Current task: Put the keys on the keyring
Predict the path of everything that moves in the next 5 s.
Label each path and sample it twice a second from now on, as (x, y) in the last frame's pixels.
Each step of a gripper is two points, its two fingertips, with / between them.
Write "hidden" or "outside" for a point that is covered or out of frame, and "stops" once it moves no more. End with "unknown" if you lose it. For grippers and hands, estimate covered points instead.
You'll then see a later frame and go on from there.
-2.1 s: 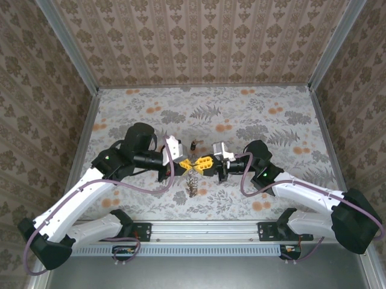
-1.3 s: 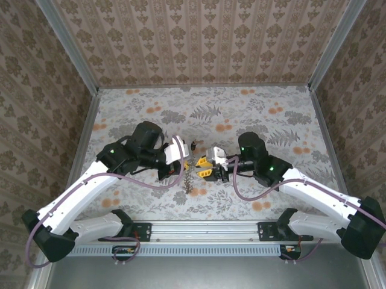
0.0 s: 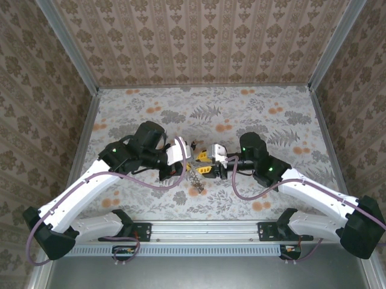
robot's left gripper: (189, 168)/(189, 169) (189, 168)/(189, 168) (190, 169)/(190, 169) (190, 166)/(190, 170) (186, 160)/(188, 169) (189, 164)/(189, 164) (187, 166)/(187, 166) (188, 172)/(188, 172) (189, 167)/(189, 174) (186, 160)/(187, 168) (189, 164)/(189, 167)
robot's right gripper: (196, 169)/(196, 161) (193, 169)/(193, 168) (194, 170)/(194, 165) (193, 167)/(193, 167) (191, 162)/(191, 161) (191, 162)/(191, 162) (195, 170)/(195, 164) (193, 174)/(193, 168) (191, 171)/(191, 171) (192, 165)/(192, 165) (191, 165)/(191, 165)

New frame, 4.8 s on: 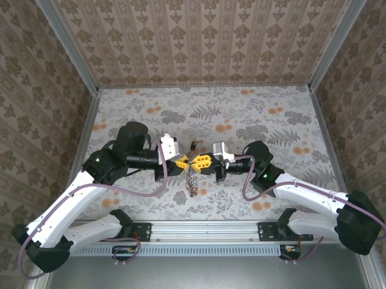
robot's left gripper: (188, 161)/(189, 166) (190, 165)/(190, 165) (186, 164)/(186, 165) (187, 169)/(187, 170) (188, 169)/(188, 170) (186, 168)/(186, 169) (180, 160)/(182, 170) (187, 160)/(187, 167) (186, 163)/(186, 169) (187, 167)/(187, 168) (184, 167)/(184, 168)
robot's right gripper: (191, 165)/(191, 165) (191, 166)/(191, 166) (195, 172)/(194, 164) (193, 172)/(193, 165) (190, 171)/(190, 168) (187, 169)/(187, 169) (190, 164)/(190, 164) (189, 166)/(189, 166) (189, 166)/(189, 166) (189, 168)/(189, 168) (188, 170)/(188, 167)

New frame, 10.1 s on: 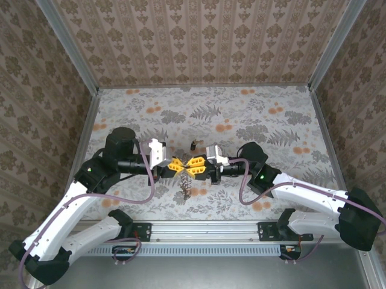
large metal keyring with small rings: (186, 180) (186, 183) (183, 184) (183, 183) (183, 182) (176, 176) (165, 165) (164, 161) stops
key with blue tag: (185, 168) (183, 170) (182, 170) (182, 170) (183, 171) (176, 166) (165, 157) (162, 152) (163, 152) (163, 152) (167, 152)
robot's left gripper: (183, 168)/(183, 168) (181, 172)/(181, 172) (181, 171)/(181, 171) (181, 168)/(181, 173) (181, 169)/(181, 170) (176, 167)/(176, 168) (164, 157)/(164, 158) (158, 149)/(159, 150) stops
robot's right gripper: (186, 170)/(186, 167) (185, 170)/(185, 170) (183, 169)/(183, 169) (183, 169)/(183, 169) (183, 169)/(183, 169) (189, 164)/(192, 153) (197, 138)/(202, 137) (193, 138)/(199, 139) (195, 140)/(200, 141) (194, 140)/(197, 141) (195, 139)/(195, 139)

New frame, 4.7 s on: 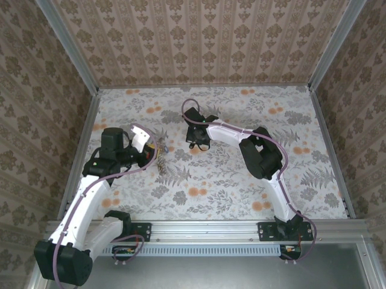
large metal keyring with small rings: (160, 160) (169, 161) (177, 167) (182, 174) (182, 173) (182, 174) (183, 174) (186, 173) (189, 173) (190, 180) (190, 185)
key with blue tag: (165, 149) (168, 154) (175, 161) (183, 166) (184, 167) (184, 167) (184, 167) (185, 167) (188, 168) (192, 174) (194, 179)
key with black tag: (194, 143) (189, 145) (187, 153) (188, 166) (187, 170) (186, 168) (184, 166) (186, 163) (190, 163) (193, 169) (195, 174)
robot's left gripper: (159, 149)/(159, 150) (161, 151)/(161, 152) (171, 158)/(171, 158) (180, 164)/(180, 164) (180, 163)/(180, 163) (180, 164)/(180, 165) (180, 164)/(180, 164) (180, 163)/(180, 163) (184, 164)/(184, 164) (189, 169)/(189, 170) (191, 173)/(191, 174)
robot's right gripper: (195, 140)/(195, 140) (194, 142)/(194, 142) (191, 150)/(191, 150) (189, 168)/(189, 167) (187, 168)/(187, 168) (186, 165)/(186, 165) (186, 162)/(186, 162) (187, 161)/(187, 161) (193, 159)/(195, 155) (200, 168)/(200, 160) (196, 172)/(196, 167)

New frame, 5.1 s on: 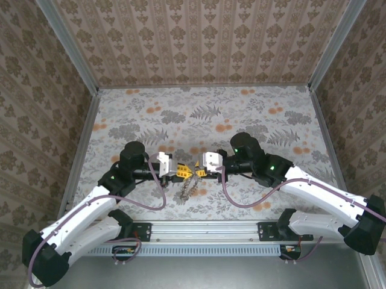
large metal keyring with small rings: (190, 184) (194, 184) (196, 184) (194, 185) (193, 184) (194, 184) (197, 184) stops
robot's right gripper: (196, 172)/(196, 167) (202, 174)/(202, 166) (202, 178)/(201, 173) (199, 175)/(199, 174) (204, 173)/(205, 164) (199, 172)/(200, 166) (198, 172)/(198, 166) (198, 174)/(199, 169) (198, 174)/(198, 170) (197, 172)/(197, 172) (201, 173)/(201, 173)

